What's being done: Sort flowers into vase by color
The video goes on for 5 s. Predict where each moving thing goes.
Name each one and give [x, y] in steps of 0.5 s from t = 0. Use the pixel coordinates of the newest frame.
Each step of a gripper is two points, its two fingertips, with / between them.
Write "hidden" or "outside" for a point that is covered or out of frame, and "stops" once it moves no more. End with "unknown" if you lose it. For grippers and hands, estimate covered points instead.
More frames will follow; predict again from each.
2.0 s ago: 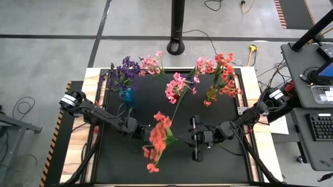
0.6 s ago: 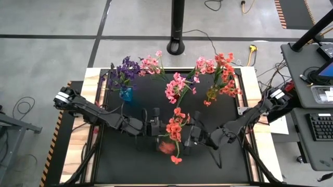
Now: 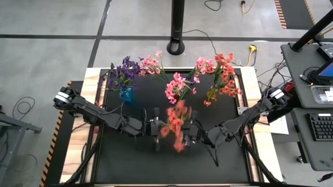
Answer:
orange flower sprig: [177, 128] [188, 111] [211, 90] [220, 73] [221, 69] stops
left gripper: [174, 125]/[174, 136] [163, 117]/[165, 132] [158, 117]/[158, 130] stops
right gripper: [175, 129]/[175, 128] [187, 116]/[188, 114] [208, 98]/[209, 97] [214, 82]/[216, 81] [215, 77]/[217, 77] [216, 76]/[218, 76] stops

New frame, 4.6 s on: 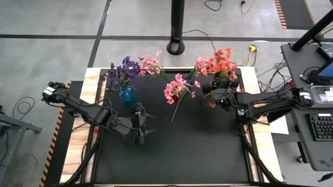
purple flower sprig: [184, 91] [184, 91] [184, 91] [184, 91] [184, 91] [184, 91] [185, 92] [189, 95] [194, 103] [194, 112] [191, 121]
left gripper: [156, 117]/[157, 130] [156, 117]/[156, 130] [156, 117]/[156, 130] [157, 119]/[158, 132] [166, 124]/[166, 135] [172, 115]/[177, 124] [171, 116]/[176, 120] [173, 117]/[174, 119] [171, 117]/[173, 119] [166, 122]/[167, 124] [156, 129]/[157, 131]
right gripper: [216, 75]/[219, 74] [214, 75]/[220, 73] [212, 74]/[222, 72] [211, 74]/[223, 71] [210, 75]/[222, 70] [210, 76]/[221, 71] [210, 76]/[221, 71] [209, 79]/[219, 72] [206, 86]/[214, 78] [204, 96]/[210, 88] [204, 116]/[207, 105]

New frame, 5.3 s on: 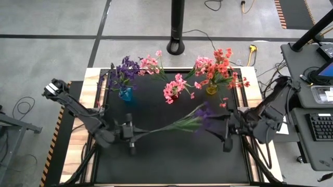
purple flower sprig: [188, 123] [189, 132] [194, 142] [194, 144] [193, 144] [183, 136] [182, 136] [181, 135] [179, 134] [179, 133] [167, 123]
left gripper: [149, 131]/[149, 132] [148, 136]/[148, 137] [152, 140]/[152, 142] [153, 139]/[152, 142] [152, 136]/[151, 140] [155, 130]/[155, 143] [165, 129]/[166, 143] [173, 128]/[174, 141] [176, 131]/[176, 135] [176, 132]/[176, 134] [164, 122]/[164, 124]
right gripper: [205, 129]/[208, 117] [193, 140]/[196, 129] [175, 145]/[179, 135] [170, 145]/[172, 138] [168, 143]/[168, 141] [172, 137]/[173, 134] [172, 136]/[173, 134] [172, 136]/[173, 134] [172, 136]/[173, 134] [171, 139]/[174, 130] [173, 140]/[176, 128]

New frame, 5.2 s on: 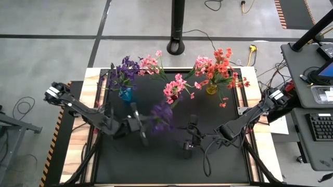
purple flower sprig: [161, 118] [140, 95] [122, 76] [122, 74] [121, 73] [123, 73] [123, 72] [122, 72] [120, 72] [121, 75] [116, 80]
left gripper: [158, 117]/[158, 119] [139, 97]/[141, 98] [125, 80]/[126, 81] [125, 79]/[126, 80] [124, 78]/[126, 79] [125, 78]/[127, 80] [125, 78]/[127, 80] [125, 78]/[126, 80] [123, 78]/[125, 79] [122, 79]/[124, 81] [120, 85]/[121, 86]

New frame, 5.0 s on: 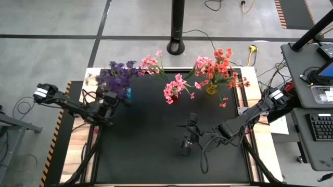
left gripper: [120, 85]/[121, 86] [121, 86]/[123, 87] [122, 87]/[124, 88] [123, 88]/[125, 89] [124, 89]/[126, 90] [121, 87]/[132, 92] [118, 85]/[135, 93] [124, 94]/[139, 104] [135, 111]/[145, 123] [137, 114]/[146, 127] [137, 115]/[147, 128]

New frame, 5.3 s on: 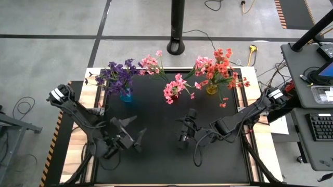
left gripper: [137, 115]/[147, 128] [141, 122]/[147, 135] [137, 121]/[142, 136] [130, 115]/[135, 130] [124, 108]/[130, 122] [120, 101]/[126, 115] [124, 123]/[122, 138] [123, 117]/[123, 131] [123, 120]/[122, 134] stops
right gripper: [170, 131]/[175, 119] [171, 134]/[175, 122] [173, 136]/[175, 124] [181, 133]/[181, 121] [191, 127]/[191, 116] [201, 122]/[201, 112] [208, 121]/[208, 111] [212, 122]/[211, 111] [221, 119]/[219, 108] [224, 120]/[221, 108] [219, 119]/[217, 108]

